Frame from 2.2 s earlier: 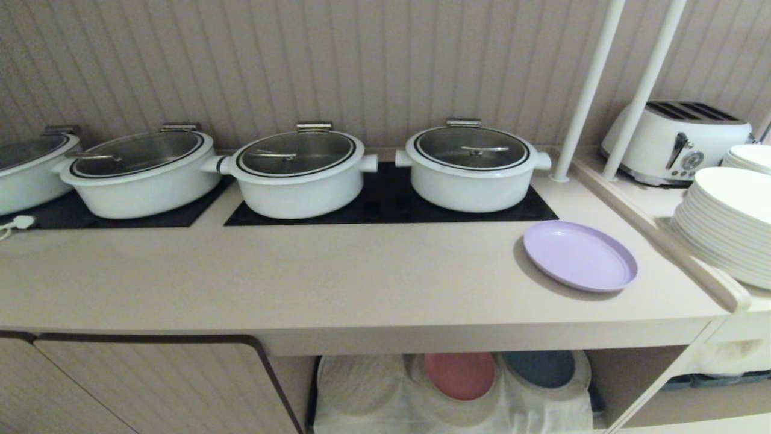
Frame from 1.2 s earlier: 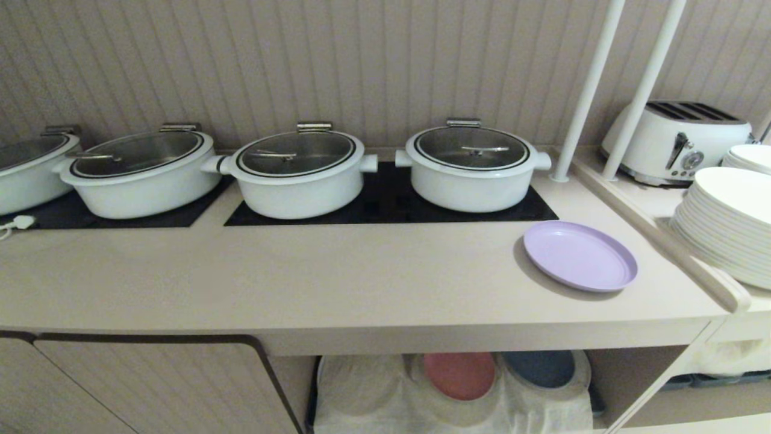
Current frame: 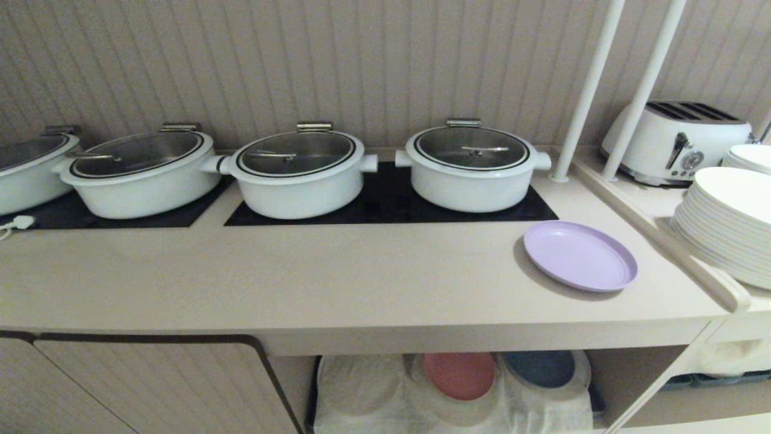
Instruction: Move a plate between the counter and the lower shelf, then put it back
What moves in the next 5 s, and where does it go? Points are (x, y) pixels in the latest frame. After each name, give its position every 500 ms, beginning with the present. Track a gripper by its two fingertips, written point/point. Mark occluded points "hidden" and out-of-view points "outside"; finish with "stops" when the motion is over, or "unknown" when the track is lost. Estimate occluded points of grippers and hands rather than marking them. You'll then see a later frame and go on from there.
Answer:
robot's right gripper: outside outside outside outside (761, 245)/(764, 245) (686, 235)/(689, 236) (652, 234)/(654, 234) (624, 237)/(648, 238) (615, 238)/(651, 239) (604, 248)/(645, 247) (592, 249)/(633, 247)

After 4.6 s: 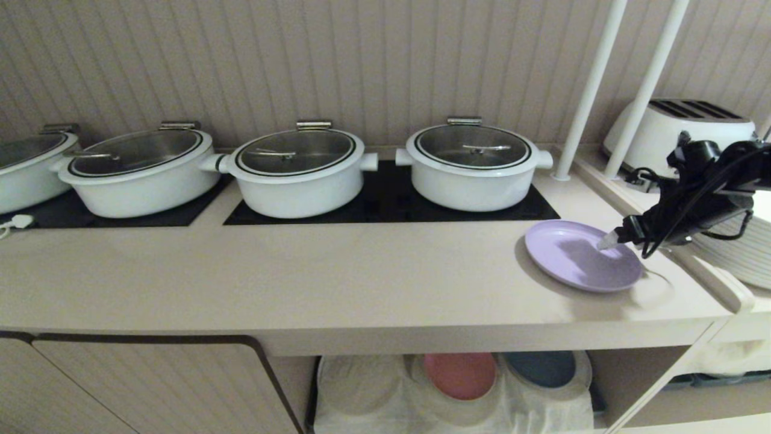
purple plate: (581, 256) (581, 256) (581, 256) (575, 253) (569, 250) (574, 261) (584, 275) (591, 285) (592, 285) (592, 282) (597, 296)
robot's right gripper: (601, 250)/(642, 249) (590, 251)/(631, 248) (595, 251)/(616, 250) (603, 251)/(608, 250) (607, 250)/(612, 250) (619, 259)/(622, 259) (633, 268)/(636, 268) (643, 280)/(646, 281) (650, 285)/(653, 286) (648, 284)/(651, 285) (655, 293)/(658, 295)

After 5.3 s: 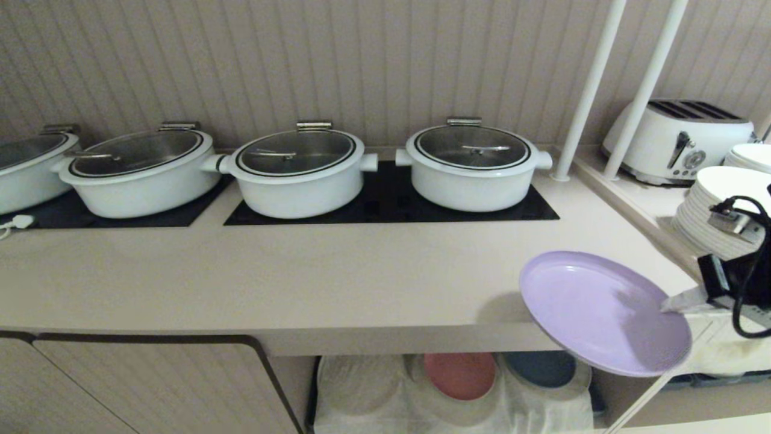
purple plate: (605, 313) (630, 373) (640, 417) (644, 433) stops
robot's right gripper: (667, 311)/(670, 313) (693, 358)/(696, 359) (727, 433)/(730, 432) outside outside outside outside stops

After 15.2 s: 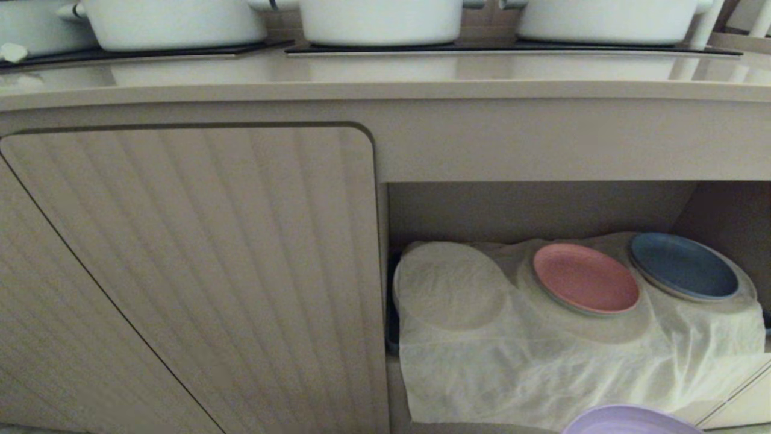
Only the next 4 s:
purple plate: (643, 433) (635, 433) (622, 430) (601, 417) (579, 403) (553, 375) (523, 337) (506, 315) (498, 305)
robot's right gripper: outside outside outside (666, 421)/(669, 421) (634, 399)/(637, 400) (604, 371)/(607, 373) (575, 350)/(578, 352) (562, 329)/(564, 331) (549, 319)/(552, 321)

